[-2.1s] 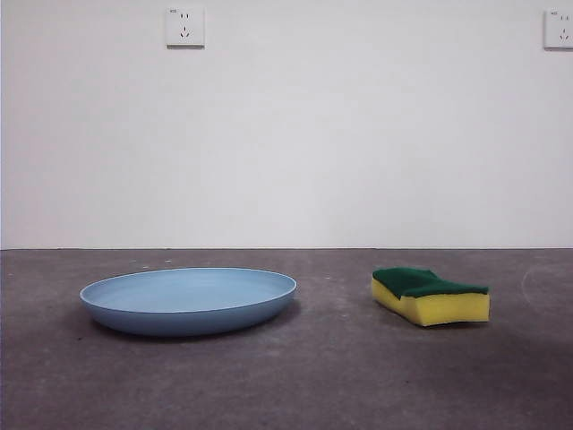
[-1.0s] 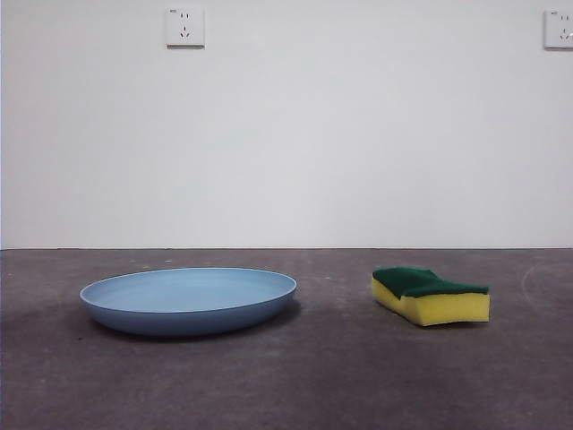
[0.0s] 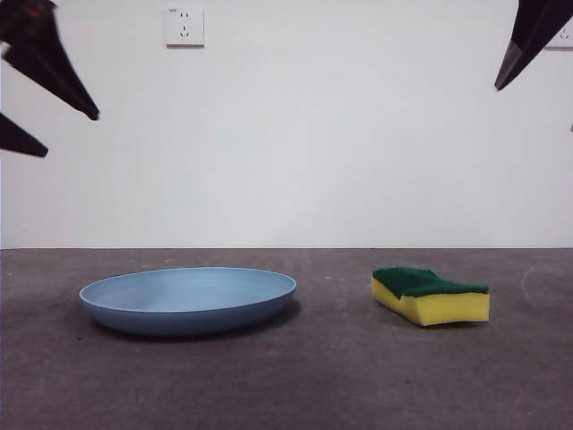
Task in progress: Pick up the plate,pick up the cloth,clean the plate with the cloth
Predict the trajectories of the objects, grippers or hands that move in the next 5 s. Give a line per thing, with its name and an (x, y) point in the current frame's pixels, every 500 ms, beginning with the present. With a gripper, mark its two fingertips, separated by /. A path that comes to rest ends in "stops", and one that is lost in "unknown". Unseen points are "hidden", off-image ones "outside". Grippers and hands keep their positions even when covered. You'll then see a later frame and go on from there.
blue plate: (188, 300) (188, 300) (194, 300) (199, 261) (184, 137) (165, 154) (168, 180) (217, 206) (268, 204) (279, 200) (294, 192)
yellow and green sponge: (430, 297) (430, 297) (430, 297) (430, 297) (430, 297) (430, 300) (408, 231) (319, 170) (260, 187) (283, 176) (374, 205)
left gripper: (97, 117)/(46, 153) (135, 241)/(68, 271) (138, 283)/(97, 297) (123, 248)/(114, 249) (108, 118)/(100, 119) (90, 128)/(82, 127) (93, 152)/(86, 150) (138, 174)/(131, 173) (185, 171)/(178, 170) (192, 170)/(185, 169) (207, 162)/(200, 161)
right gripper: (497, 89)/(571, 130) (494, 87)/(569, 128) (486, 82)/(556, 125) (462, 102)/(524, 139) (413, 215)/(464, 219) (415, 297)/(446, 290) (410, 224)/(418, 220) (323, 162)/(332, 159) (264, 179)/(273, 176) (288, 168)/(297, 165) (371, 200)/(380, 196)

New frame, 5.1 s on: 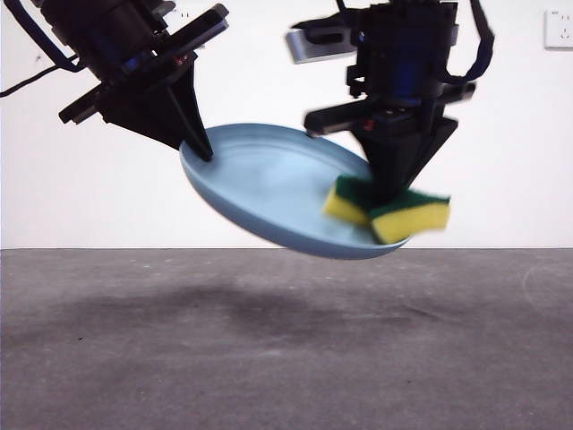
blue plate: (296, 191) (264, 218) (193, 295) (190, 303) stops
yellow and green sponge: (387, 210) (284, 174) (341, 93) (389, 90) (406, 224) (424, 297) stops
left gripper: (209, 160)/(201, 160) (180, 177)/(173, 177) (124, 281)/(117, 281) (189, 229)/(118, 232) (228, 50)/(157, 95) (226, 59)/(149, 95) (189, 70)/(124, 82) (142, 22)/(137, 24) (89, 55)/(85, 62) outside outside
right gripper: (382, 205)/(391, 201) (284, 171)/(293, 167) (343, 88)/(352, 83) (394, 82)/(403, 77) (400, 218)/(415, 213) (395, 270)/(442, 262) (409, 145)/(451, 149) (457, 28)/(462, 33) (486, 84)/(491, 91) (488, 90)/(493, 99) (488, 90)/(493, 99)

